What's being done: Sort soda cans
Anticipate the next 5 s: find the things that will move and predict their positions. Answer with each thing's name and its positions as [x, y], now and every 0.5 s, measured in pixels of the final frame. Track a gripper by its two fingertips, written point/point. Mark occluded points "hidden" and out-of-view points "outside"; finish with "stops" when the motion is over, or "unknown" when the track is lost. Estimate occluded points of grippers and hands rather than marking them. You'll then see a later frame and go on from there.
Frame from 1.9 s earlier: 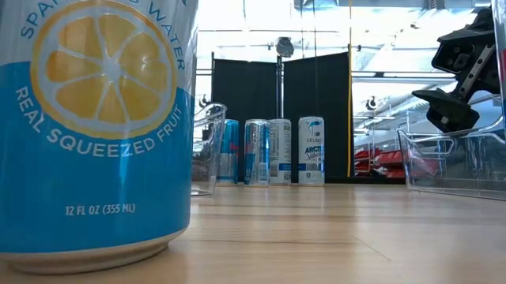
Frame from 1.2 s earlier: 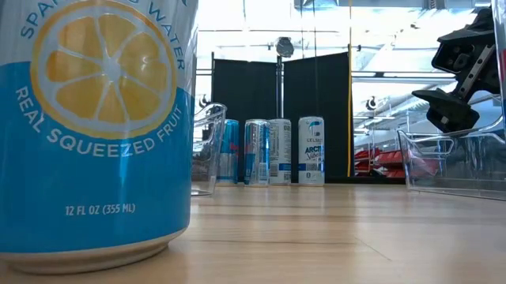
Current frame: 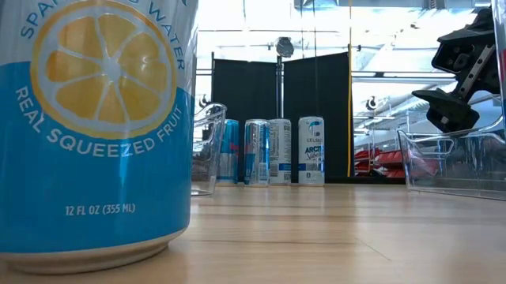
robot's left gripper: [137, 83]/[135, 68] [137, 83]/[135, 68] [137, 83]/[135, 68] [137, 83]/[135, 68] [137, 83]/[135, 68] [137, 81]/[136, 66] [138, 62]/[135, 35] [129, 24]/outside [163, 53]/[168, 28] [142, 91]/[146, 69] [104, 104]/[109, 91]

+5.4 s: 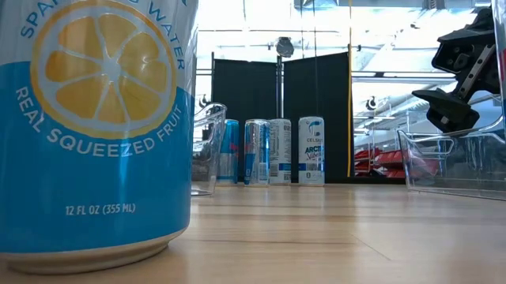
clear plastic bin: [142, 148] [142, 148] [141, 149] [139, 149] [138, 149] [138, 149] [146, 145] [167, 135] [193, 126] [215, 129] [237, 135]
robot's left gripper: [100, 122]/[106, 112] [80, 140]/[90, 132] [76, 142]/[85, 135] [79, 140]/[85, 135] [87, 137]/[92, 134] [89, 136]/[94, 133] [90, 135]/[92, 134] [117, 129]/[117, 129] [147, 141]/[147, 141] [170, 106]/[171, 106] [188, 119]/[189, 118]

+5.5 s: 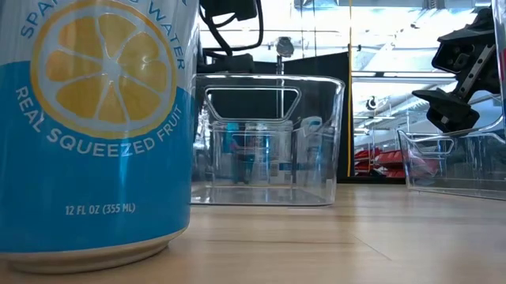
clear plastic bin: [259, 141] [265, 142] [270, 144] [276, 144] stops
robot's left gripper: [190, 136]/[191, 136] [196, 136]/[196, 136] [204, 136]/[214, 133] [198, 130]/[212, 126] [194, 92]/[206, 87] [160, 91]/[168, 92] [132, 76]/[138, 80] [87, 65]/[96, 67] [92, 75]/[100, 77] [83, 123]/[91, 124] [80, 141]/[88, 142]

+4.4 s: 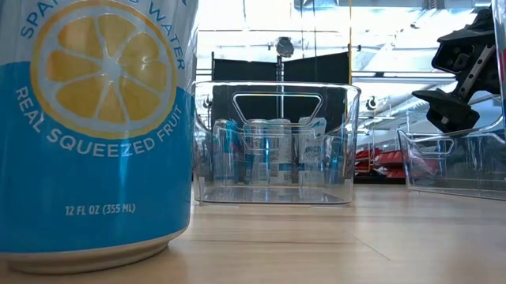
robot's left gripper: [84, 113]/[92, 115] [78, 137]/[87, 139] [78, 143]/[79, 143] [68, 142]/[68, 142] [58, 132]/[58, 132] [66, 127]/[66, 127] [53, 130]/[54, 130] [49, 129]/[61, 127] [41, 119]/[59, 116] [65, 108]/[71, 103] [64, 108]/[64, 104]

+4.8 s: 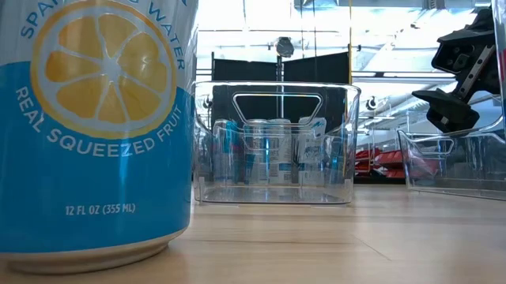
robot's left gripper: [63, 108]/[65, 104] [59, 108]/[53, 104] [67, 105]/[62, 100] [68, 105]/[63, 100] [68, 105]/[63, 100] [68, 105]/[63, 100] [79, 104]/[73, 101] [83, 103]/[76, 101] stops
robot's right gripper: [436, 44]/[413, 93] [436, 44]/[413, 93] [436, 44]/[413, 93] [437, 45]/[412, 93] [437, 43]/[411, 91] [437, 43]/[411, 91] [397, 62]/[390, 97] [390, 68]/[388, 99] [390, 65]/[388, 98] [390, 62]/[388, 101] outside/[390, 35]

